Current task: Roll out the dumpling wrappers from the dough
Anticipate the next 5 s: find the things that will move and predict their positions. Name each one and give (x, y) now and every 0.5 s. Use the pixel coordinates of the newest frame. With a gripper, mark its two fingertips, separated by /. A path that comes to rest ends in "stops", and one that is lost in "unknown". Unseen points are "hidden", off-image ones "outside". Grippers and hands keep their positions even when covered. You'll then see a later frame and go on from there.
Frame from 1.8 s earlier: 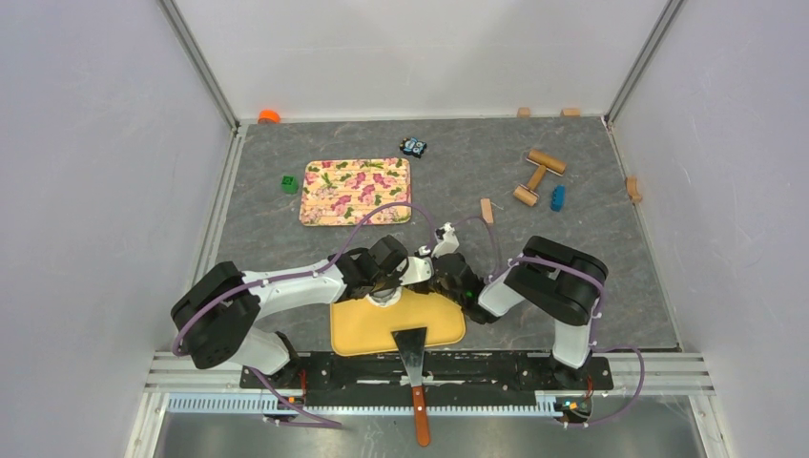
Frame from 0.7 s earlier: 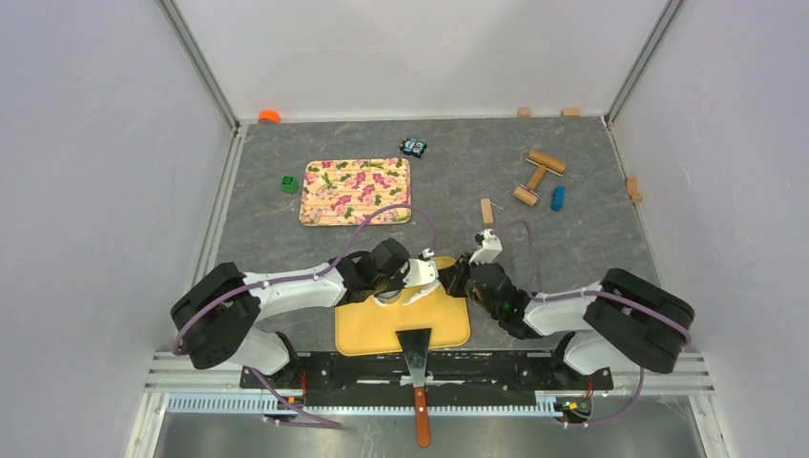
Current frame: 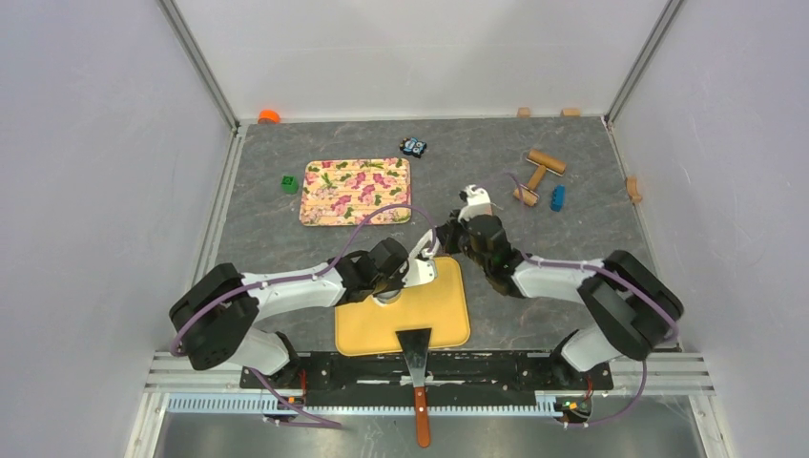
metal scraper with wooden handle: (416, 380) (416, 380) (416, 380) (416, 380) (416, 380) (416, 380) (416, 380) (416, 380) (416, 380) (416, 379) (417, 351)
white dough strip: (415, 259) (408, 253) (407, 247) (426, 245) (444, 243) (439, 246) (425, 251) (416, 255) stops
robot's left gripper: (386, 273)/(386, 273) (386, 278)/(386, 278) (386, 278)/(386, 278) (386, 278)/(386, 278) (386, 278)/(386, 278) (386, 278)/(386, 278) (382, 279)/(383, 286) (399, 278)/(398, 302) (418, 383)/(385, 400) (436, 409)/(404, 418) (438, 399)/(437, 400)
robot's right gripper: (437, 227)/(437, 227) (416, 220)/(436, 211) (412, 202)/(437, 184) (431, 201)/(451, 187) (481, 204)/(510, 196) (447, 211)/(471, 199) (429, 226)/(450, 215) (427, 223)/(449, 214) (430, 228)/(454, 220) (434, 239)/(459, 231) (436, 242)/(461, 233)

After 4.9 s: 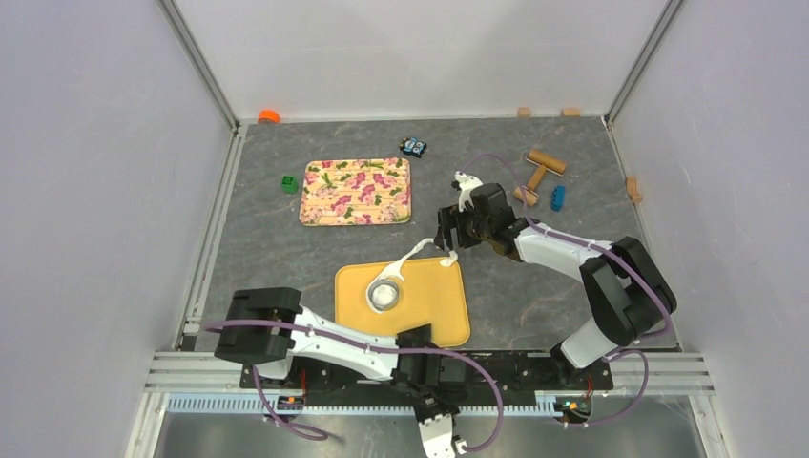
metal scraper with wooden handle: (416, 377) (419, 278) (422, 193) (429, 209) (434, 225) (440, 239) (446, 242) (438, 257) (437, 242) (436, 223) (433, 216)
white dough strip: (418, 258) (416, 261) (414, 264) (409, 269) (408, 271) (407, 273) (408, 276) (410, 276) (413, 277) (409, 279) (403, 279)
robot's left gripper: (438, 406)/(438, 406) (469, 328)/(469, 330) (424, 180)/(424, 181) (439, 180)/(439, 181) (450, 182)/(450, 183) (457, 221)/(456, 222) (460, 225)/(459, 226) (451, 249)/(451, 250) (455, 230)/(455, 231) (457, 204)/(457, 205) (449, 191)/(449, 192)
robot's right gripper: (436, 241)/(461, 232) (434, 241)/(459, 234) (428, 251)/(450, 236) (422, 259)/(439, 230) (423, 271)/(434, 235) (421, 268)/(431, 229) (420, 275)/(428, 236) (424, 271)/(434, 231) (426, 268)/(437, 229) (420, 281)/(430, 242) (413, 265)/(435, 239)

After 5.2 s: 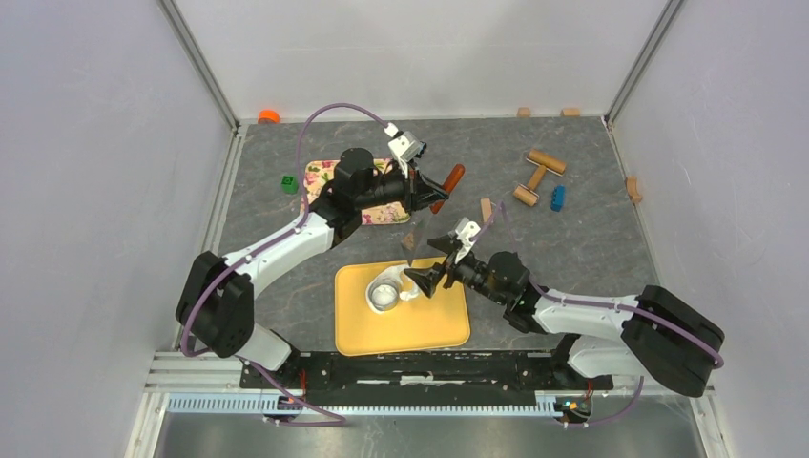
metal scraper with wooden handle: (431, 213) (434, 212) (437, 211) (440, 214) (443, 218) (441, 222) (437, 226) (431, 224) (426, 224) (438, 242) (447, 259)
white dough strip: (399, 280) (401, 278) (402, 277) (408, 280) (415, 283) stops
robot's left gripper: (446, 191)/(447, 192) (447, 191)/(448, 191) (450, 195)/(451, 196) (454, 209)/(455, 210) (455, 208)/(456, 209) (457, 206)/(457, 208) (455, 208)/(455, 209) (450, 208)/(451, 209) (444, 201)/(450, 211) (418, 237)/(420, 258) (389, 304)/(388, 320)
robot's right gripper: (405, 268)/(426, 241) (405, 262)/(431, 238) (410, 261)/(435, 235) (415, 237)/(449, 224) (421, 238)/(453, 219) (452, 227)/(482, 210) (457, 198)/(479, 195) (447, 198)/(458, 198) (446, 196)/(447, 196) (459, 197)/(462, 196) (457, 235)/(460, 235)

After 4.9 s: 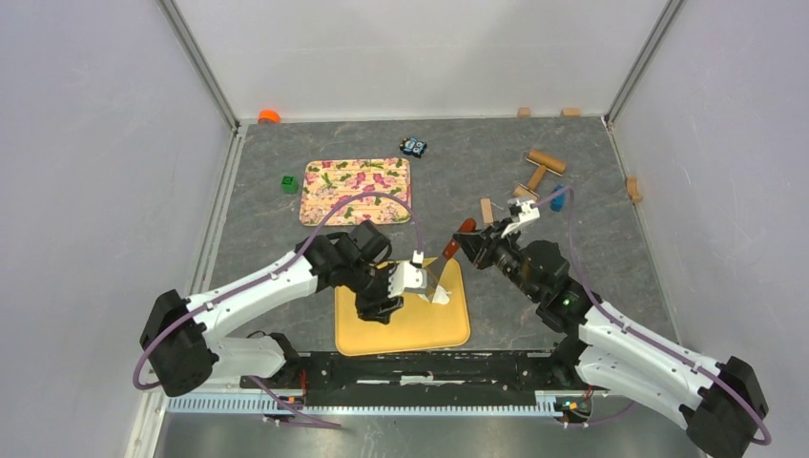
metal scraper with wooden handle: (447, 257) (442, 271) (439, 268) (431, 260) (428, 253) (433, 248) (434, 254) (430, 259) (415, 266) (404, 272) (406, 264)
robot's left gripper: (389, 303)/(389, 320) (394, 295)/(394, 308) (395, 301)/(395, 306) (391, 313)/(391, 313) (373, 327)/(373, 327) (380, 309)/(368, 325) (393, 309)/(391, 320) (393, 319)/(392, 320) (370, 330)/(370, 330) (367, 333)/(367, 333) (364, 336)/(364, 336)
robot's right gripper: (456, 232)/(459, 231) (453, 244)/(456, 243) (447, 246)/(450, 246) (438, 240)/(441, 239) (430, 222)/(433, 220) (435, 220)/(438, 218) (438, 228)/(441, 227) (431, 237)/(434, 235) (415, 243)/(417, 240) (407, 249)/(408, 247) (409, 229)/(411, 227)

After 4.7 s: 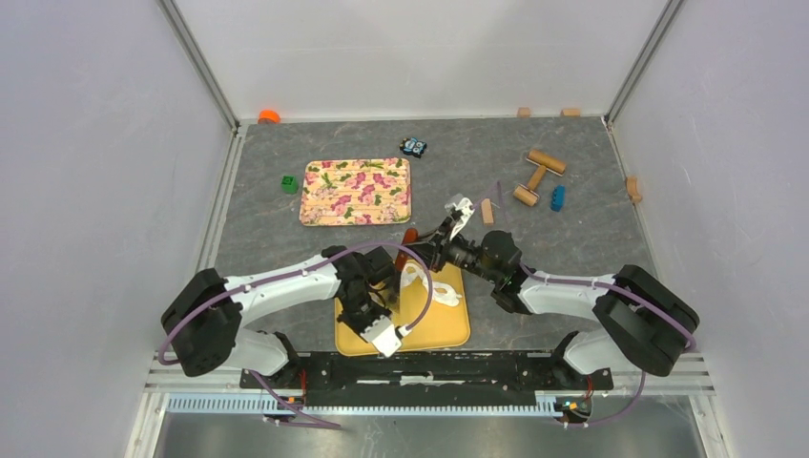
metal scraper with wooden handle: (399, 272) (410, 259) (421, 246) (429, 242) (433, 253) (438, 264) (429, 270) (415, 274) (403, 277) (405, 280) (408, 284)
white dough strip: (430, 285) (436, 281) (442, 278) stops
round white dough piece: hidden hidden hidden hidden hidden (384, 290) (377, 294) (368, 300) (359, 305) stops
robot's left gripper: (367, 334)/(367, 334) (364, 335)/(364, 335) (376, 311)/(376, 311) (382, 295)/(382, 295) (379, 288)/(379, 288) (347, 262)/(347, 262) (331, 270)/(335, 285) (341, 295)/(343, 302) (339, 283)/(341, 294) (332, 307)/(333, 312) (340, 301)/(341, 308)
robot's right gripper: (402, 243)/(404, 241) (417, 219)/(420, 216) (428, 211)/(431, 209) (446, 223)/(450, 222) (458, 241)/(460, 241) (462, 239)/(464, 239) (457, 240)/(460, 239) (442, 244)/(444, 244) (421, 247)/(422, 246) (408, 236)/(410, 235) (425, 255)/(427, 256)

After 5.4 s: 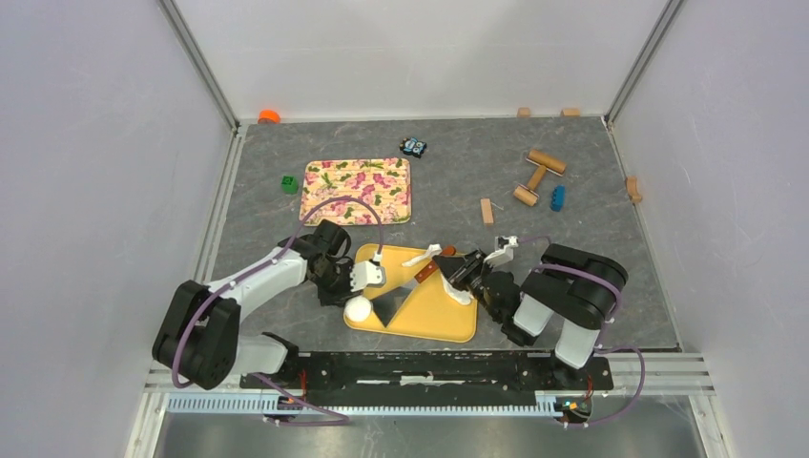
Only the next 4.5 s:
robot's left gripper: (343, 298)/(344, 304) (343, 295)/(344, 301) (367, 242)/(374, 263) (416, 259)/(425, 288) (428, 282)/(429, 286) (427, 282)/(428, 288) stops
robot's right gripper: (435, 256)/(437, 257) (434, 255)/(436, 256) (435, 259)/(438, 260) (437, 260)/(439, 261) (440, 264)/(443, 265) (442, 259)/(460, 255) (455, 242)/(476, 238) (446, 278)/(456, 276) (437, 276)/(443, 276) (436, 274)/(438, 274)

